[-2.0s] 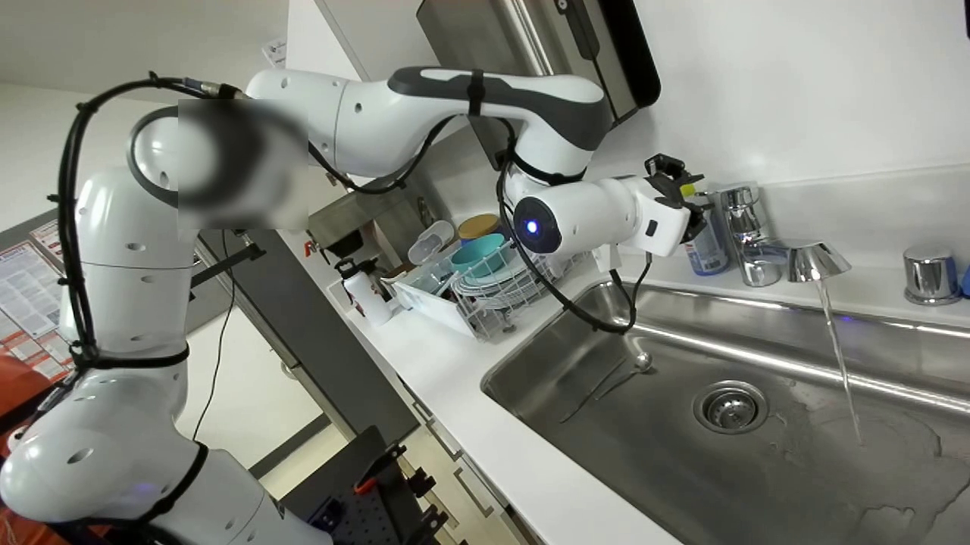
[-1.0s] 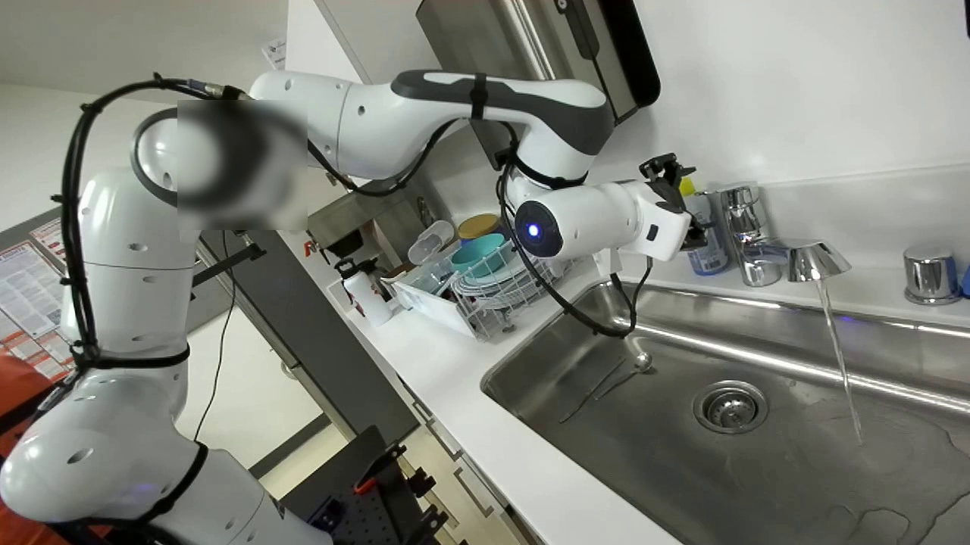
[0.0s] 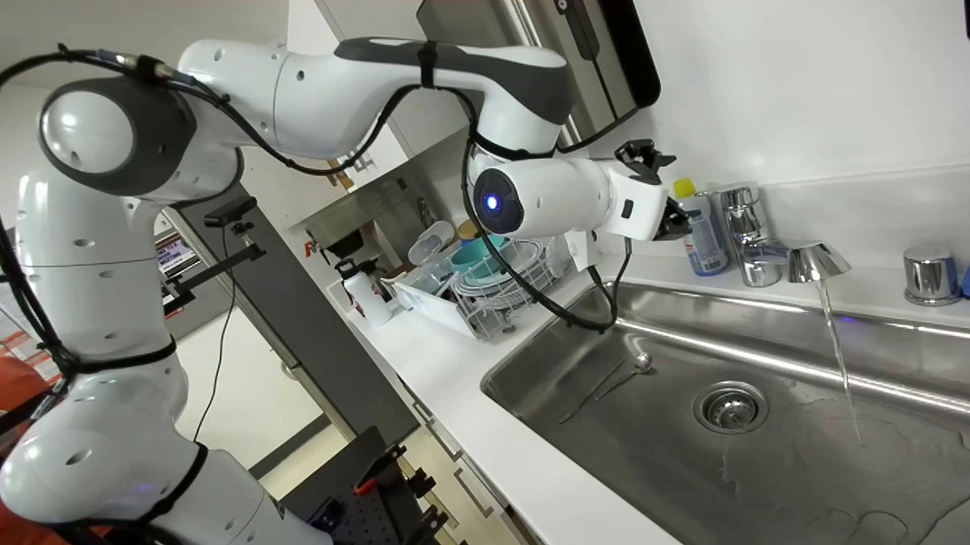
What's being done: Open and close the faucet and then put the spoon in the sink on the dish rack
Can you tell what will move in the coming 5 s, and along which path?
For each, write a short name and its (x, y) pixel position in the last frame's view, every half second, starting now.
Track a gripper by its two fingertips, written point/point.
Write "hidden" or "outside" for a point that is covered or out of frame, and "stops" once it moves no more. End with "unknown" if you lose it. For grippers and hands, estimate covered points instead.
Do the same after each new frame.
gripper: (693, 215)/(670, 166) (697, 184)/(683, 159) (687, 207)/(668, 159) (680, 227)/(674, 174) (695, 214)/(698, 159) (704, 208)/(707, 153) (714, 198)/(716, 172) (719, 192)/(719, 187) (719, 192)/(719, 187) (721, 193)/(721, 188) (728, 195)/(727, 190)

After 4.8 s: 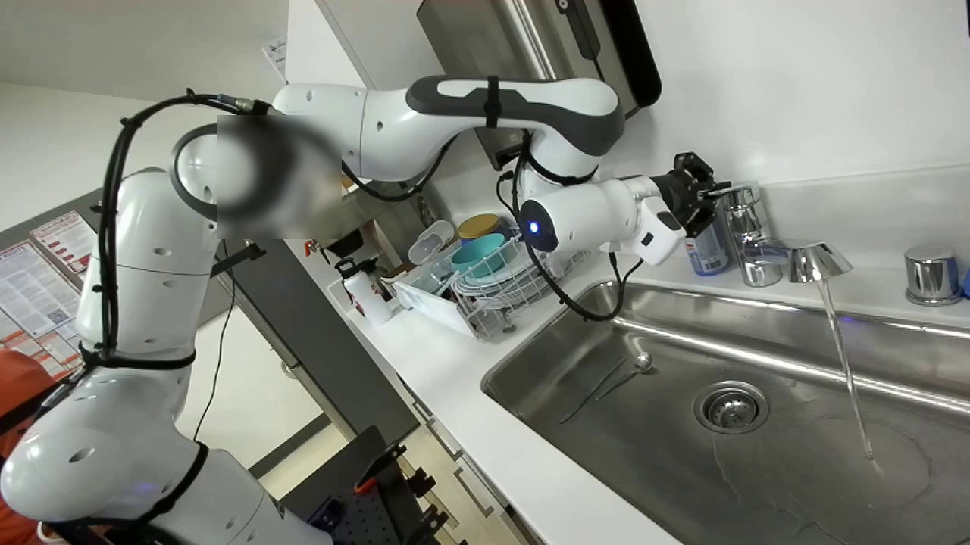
gripper: (724, 195)/(723, 190) (734, 194)/(734, 189) (735, 194)/(735, 189) (735, 194)/(735, 189) (733, 229)/(733, 195) (727, 266)/(724, 209) (686, 290)/(674, 231) (603, 303)/(583, 260) (589, 297)/(568, 256) (581, 288)/(557, 260) (578, 315)/(554, 298)

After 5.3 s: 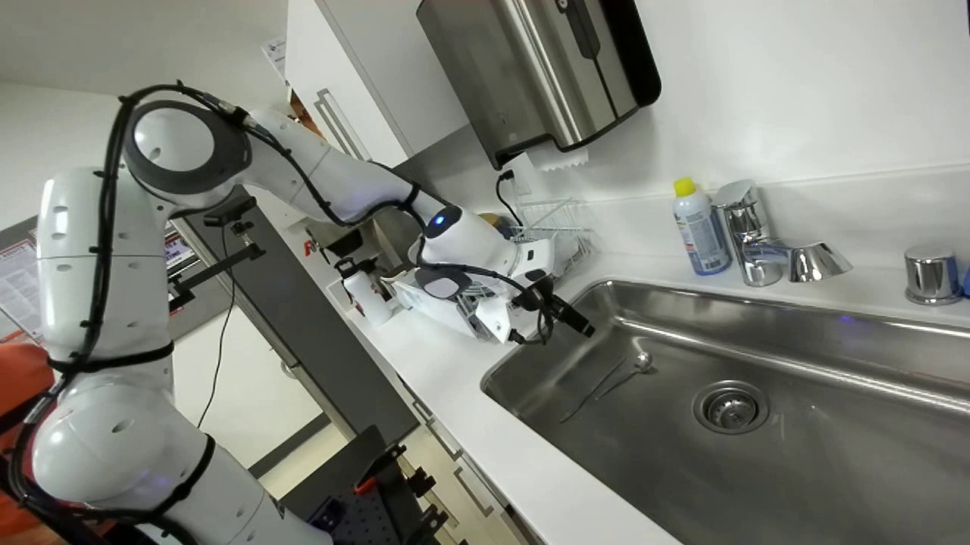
gripper: (590, 333)/(565, 317) (603, 339)/(578, 324) (605, 356)/(581, 342) (600, 351)/(577, 342) (618, 357)/(593, 345) (628, 369)/(602, 356) (634, 379)/(609, 364) (634, 377)/(623, 370) (638, 378)/(628, 372) (638, 381)/(619, 367) (637, 380)/(613, 361)

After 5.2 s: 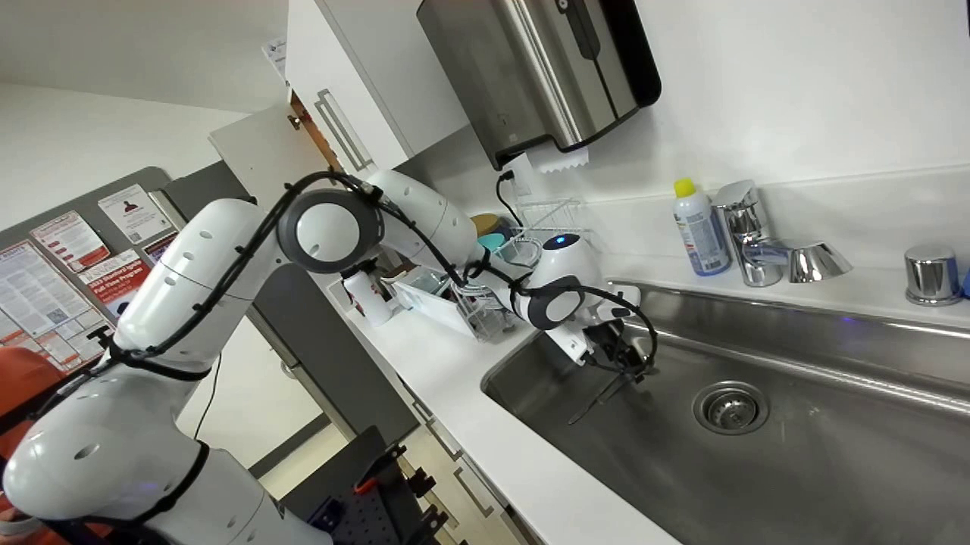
metal spoon: (615, 386) (615, 386) (615, 386) (615, 386) (615, 386) (613, 385) (600, 363) (584, 340) (530, 311) (477, 282) (449, 260)
gripper: (639, 379)/(615, 359) (646, 379)/(626, 364) (643, 382)/(626, 369) (640, 383)/(625, 372) (640, 387)/(624, 376) (628, 380)/(626, 378) (629, 369)/(626, 368) (606, 345)/(603, 344) (557, 312)/(554, 313) (504, 280)/(501, 281) (478, 261)/(476, 262)

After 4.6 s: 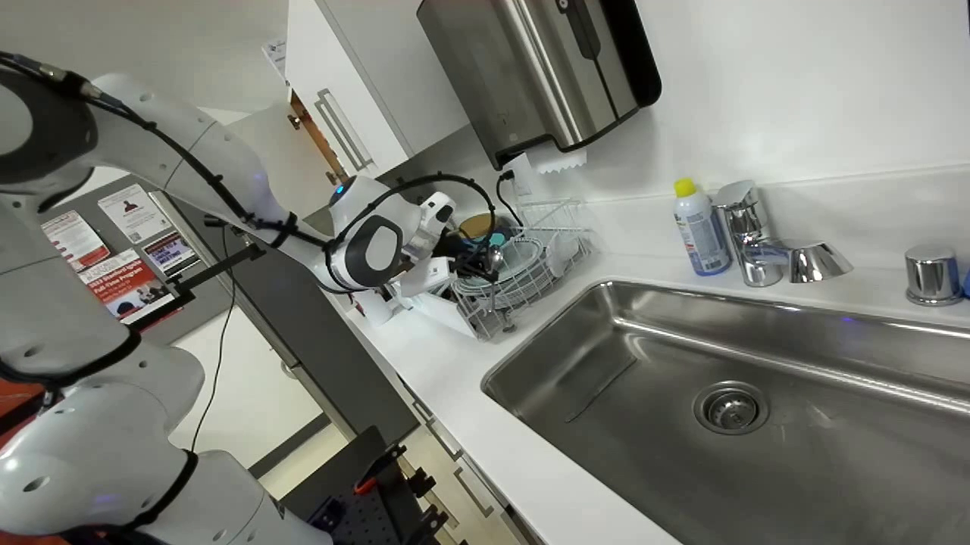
metal spoon: (467, 277) (445, 257) (443, 256) (435, 245) (428, 233) (426, 217) (436, 218) (445, 228) (453, 242) (458, 249) (462, 251)
gripper: (496, 276)/(494, 277) (476, 258)/(474, 259) (474, 256)/(472, 258) (468, 249)/(465, 250) (447, 238)/(445, 240) (436, 216)/(435, 218) (444, 204)/(443, 206) (453, 215)/(451, 217) (463, 227)/(461, 228) stops

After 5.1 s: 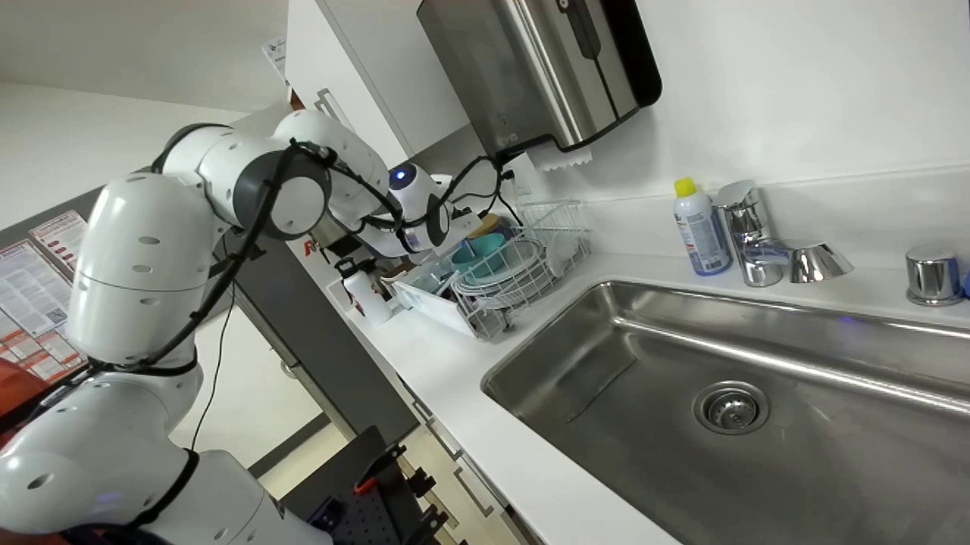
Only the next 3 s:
gripper: (465, 235)/(462, 236) (476, 241)/(469, 246) (478, 230)/(460, 246) (478, 220)/(455, 238) (466, 212)/(441, 230) (462, 205)/(437, 225) (463, 217)/(438, 238)

